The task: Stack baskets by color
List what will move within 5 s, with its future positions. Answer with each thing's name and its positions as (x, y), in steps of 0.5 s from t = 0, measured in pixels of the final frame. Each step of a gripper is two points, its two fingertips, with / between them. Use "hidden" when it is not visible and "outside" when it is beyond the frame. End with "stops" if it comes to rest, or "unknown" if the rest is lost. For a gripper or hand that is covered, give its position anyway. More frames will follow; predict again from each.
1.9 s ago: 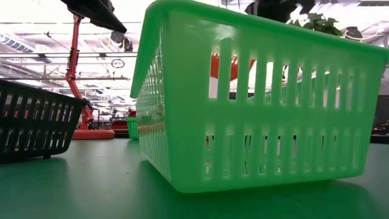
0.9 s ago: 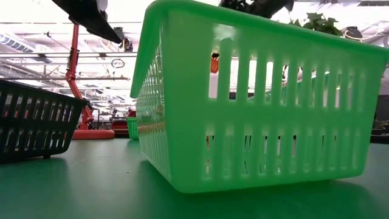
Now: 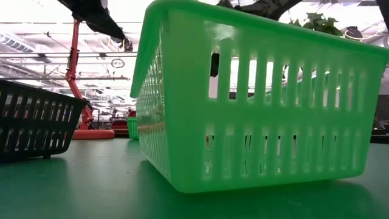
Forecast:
orange plastic basket: hidden hidden hidden hidden (196, 105) (195, 119) (194, 126) stops
robot's left gripper: (125, 38)/(123, 34) (125, 39)/(122, 35) (125, 39)/(122, 35) (125, 39)/(122, 35) (124, 40)/(121, 36) (124, 39)/(121, 35) (125, 38)/(123, 34) (125, 38)/(123, 34) (125, 38)/(123, 34) (124, 38)/(122, 33) (121, 37)/(115, 31)
robot's right gripper: (189, 80)/(189, 80) (190, 88)/(191, 88) (189, 88)/(190, 88) (190, 88)/(190, 88) (194, 92)/(194, 92) (198, 102)/(198, 102) (198, 102)/(198, 102) (197, 109)/(197, 108) (196, 109)/(197, 107) (197, 82)/(198, 82) (208, 57)/(206, 60)

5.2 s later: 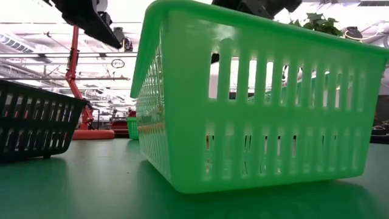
black plastic basket: (32, 120) (32, 120) (32, 120) (32, 120) (39, 117) (63, 120) (135, 93) (177, 72) (192, 63) (195, 60) (198, 58)
robot's left gripper: (121, 48)/(115, 43) (47, 73)/(17, 72) outside outside outside (7, 113)/(3, 113) (99, 90)/(98, 91) (150, 77)/(150, 77) (156, 79)/(155, 80) (164, 67)/(163, 68) (175, 45)/(173, 51)
robot's right gripper: (206, 58)/(203, 62) (220, 71)/(216, 76) (212, 60)/(208, 65) (210, 59)/(207, 64) (209, 56)/(206, 62) (204, 52)/(202, 58) (189, 30)/(192, 37) (176, 39)/(181, 44) (165, 65)/(171, 65) (173, 76)/(176, 75) (180, 83)/(180, 83)

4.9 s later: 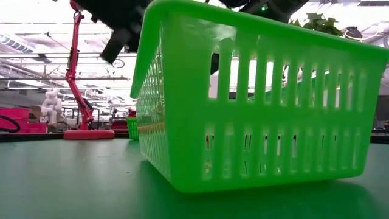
black plastic basket: (198, 58) hidden hidden hidden (236, 76) (239, 99) (241, 115) (241, 122) (241, 127) stops
robot's left gripper: (172, 52)/(171, 55) (170, 30)/(170, 37) (143, 26)/(143, 28) (145, 36)/(144, 37) (147, 46)/(146, 48) (147, 46)/(146, 48) (147, 46)/(146, 48) (147, 46)/(146, 48) (147, 46)/(146, 48) (150, 42)/(150, 43) (170, 28)/(170, 26)
robot's right gripper: (178, 80)/(178, 80) (196, 76)/(196, 76) (217, 46)/(217, 46) (232, 57)/(232, 57) (234, 79)/(234, 79) (235, 98)/(235, 98) (236, 107)/(236, 107) (239, 114)/(239, 113) (238, 114)/(237, 113) (238, 97)/(237, 94) (255, 61)/(252, 66)

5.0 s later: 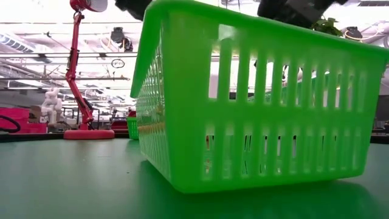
green plastic basket: (255, 100) (255, 100) (255, 100) (246, 105) (207, 82) (164, 40) (175, 1) (163, 4) (162, 19) (159, 75) (149, 100)
robot's left gripper: (170, 28)/(170, 26) outside outside (284, 86)/(349, 57) (275, 120)/(277, 120) (184, 26)/(184, 26) outside outside (163, 13)/(163, 13) (162, 70)/(162, 70) (151, 96)/(151, 96)
robot's right gripper: (255, 61)/(252, 66) (269, 59)/(264, 64) (285, 41)/(277, 51) (284, 39)/(275, 48) (285, 38)/(276, 47) (286, 40)/(277, 49) (287, 42)/(278, 51) (287, 42)/(277, 50) (287, 42)/(277, 50) (283, 43)/(273, 49) (279, 38)/(270, 44)

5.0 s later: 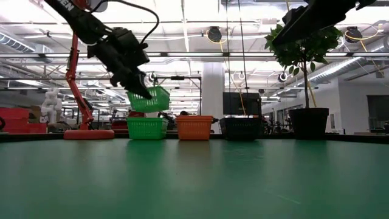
green plastic basket: (149, 100) (148, 105) (147, 113) (147, 123) stops
robot's left gripper: (151, 96)/(151, 96) (151, 100)/(150, 100) (151, 113)/(151, 113) (153, 112)/(152, 113) (159, 79)/(159, 77) (157, 33)/(154, 28) (148, 29)/(144, 23) (133, 37)/(133, 37) (134, 46)/(134, 46) (130, 49)/(130, 49) (119, 52)/(119, 52)
robot's right gripper: (279, 38)/(270, 44) (278, 36)/(269, 42) (278, 35)/(269, 42) (278, 35)/(269, 42) (275, 36)/(267, 42) (273, 48)/(269, 49) (288, 51)/(288, 51) (289, 45)/(289, 45) (288, 61)/(288, 61) (287, 76)/(287, 76) (289, 71)/(289, 71)

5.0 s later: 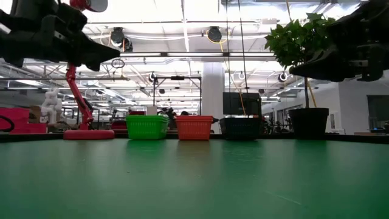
robot's left gripper: (119, 52)/(119, 52) (113, 60)/(113, 60) (110, 50)/(110, 50) (107, 45)/(107, 45) (106, 45)/(106, 45) (104, 43)/(104, 43) (98, 50)/(98, 50) (90, 37)/(90, 37) (87, 43)/(87, 43) (85, 43)/(85, 43) (82, 40)/(81, 40)
robot's right gripper: (289, 71)/(289, 71) (291, 68)/(291, 68) (296, 57)/(296, 57) (299, 48)/(299, 48) (299, 49)/(299, 49) (306, 54)/(306, 54) (305, 45)/(305, 45) stops

